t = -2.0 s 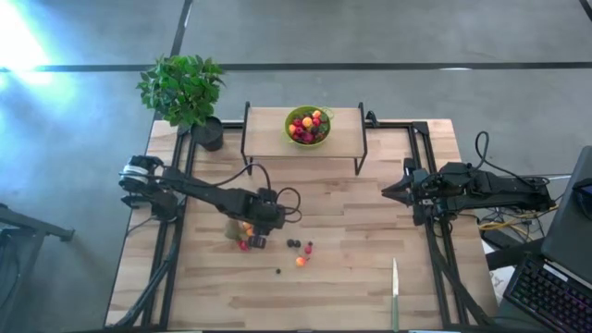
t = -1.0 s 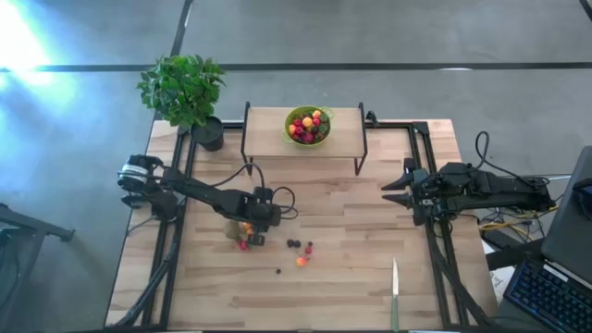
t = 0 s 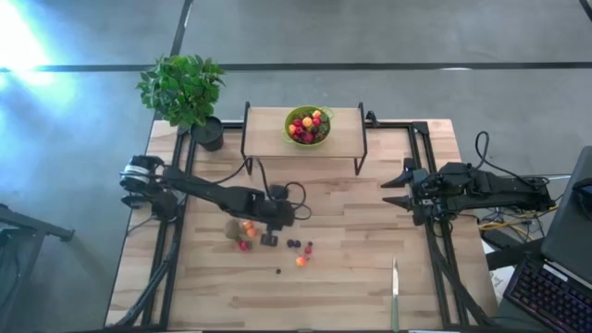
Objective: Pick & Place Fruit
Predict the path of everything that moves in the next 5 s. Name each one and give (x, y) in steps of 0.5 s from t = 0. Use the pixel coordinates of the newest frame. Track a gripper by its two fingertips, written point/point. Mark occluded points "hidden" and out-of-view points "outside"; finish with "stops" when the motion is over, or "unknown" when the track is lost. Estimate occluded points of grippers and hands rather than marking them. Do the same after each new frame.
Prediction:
robot's left gripper: (288, 217)/(287, 221) (322, 166)/(322, 170) (309, 113)/(311, 116) (298, 115)/(300, 118) (297, 118)/(299, 121) (296, 115)/(301, 124) (296, 125)/(300, 136) (301, 172)/(302, 183) (297, 212)/(294, 224) (296, 229)/(294, 240) (293, 236)/(290, 247)

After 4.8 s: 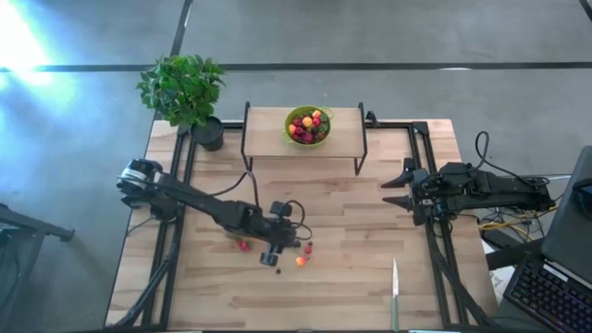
robot's left gripper: (294, 234)/(291, 245) (292, 236)/(289, 249) (293, 236)/(288, 252) (294, 238)/(291, 253) (293, 238)/(291, 252) (292, 241)/(291, 249) (291, 240)/(290, 248) (299, 222)/(298, 229) (316, 147)/(319, 156) (299, 111)/(304, 117) (294, 119)/(299, 125)

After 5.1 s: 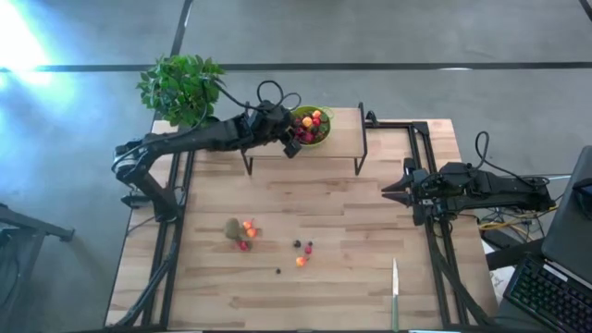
robot's left gripper: (293, 121)/(298, 127) (292, 121)/(297, 129) (295, 118)/(302, 129) (307, 175)/(307, 188) (304, 223)/(300, 237) (298, 226)/(292, 243) (296, 231)/(289, 247) (300, 237)/(294, 252) (301, 241)/(294, 256) (298, 245)/(293, 256) (297, 247)/(294, 253)

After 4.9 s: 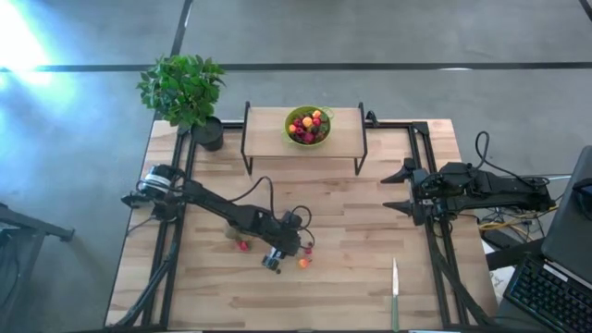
robot's left gripper: (297, 247)/(294, 254) (297, 247)/(294, 253) (300, 226)/(298, 233) (314, 146)/(317, 155) (300, 113)/(305, 120) (295, 115)/(300, 121) (292, 118)/(298, 125) (294, 118)/(301, 129) (303, 148)/(307, 161) (280, 196)/(281, 210) (258, 229)/(255, 242)

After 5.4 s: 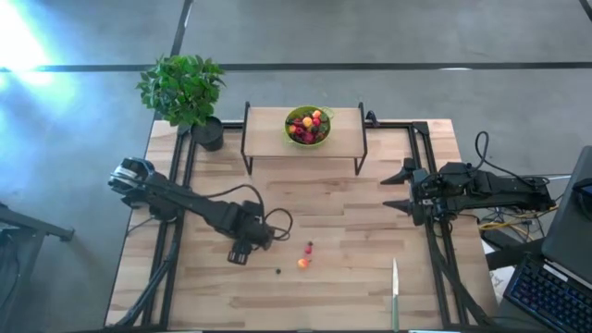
orange-red cherry: hidden hidden hidden hidden hidden hidden (314, 221) (326, 187) (320, 134) (306, 115) (301, 117)
robot's left gripper: (254, 231)/(250, 245) (252, 226)/(248, 239) (253, 227)/(249, 240) (253, 230)/(250, 243) (253, 234)/(251, 242) (254, 235)/(251, 242) (303, 228)/(301, 237) (328, 182)/(329, 192) (322, 129)/(325, 138) (305, 111)/(310, 118) (298, 114)/(303, 120)

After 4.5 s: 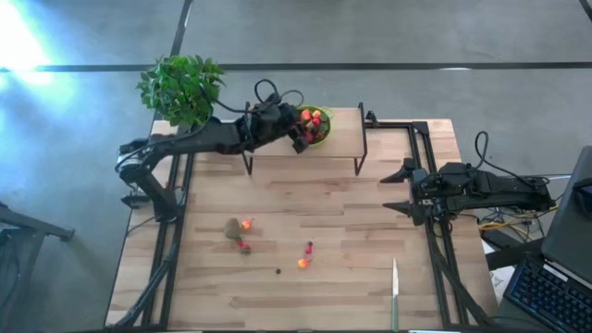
robot's left gripper: (305, 111)/(310, 118) (298, 114)/(303, 120) (296, 115)/(302, 123) (299, 111)/(306, 122) (287, 145)/(290, 157) (272, 189)/(272, 202) (253, 211)/(253, 223) (246, 217)/(248, 228) (246, 220)/(248, 231) stops

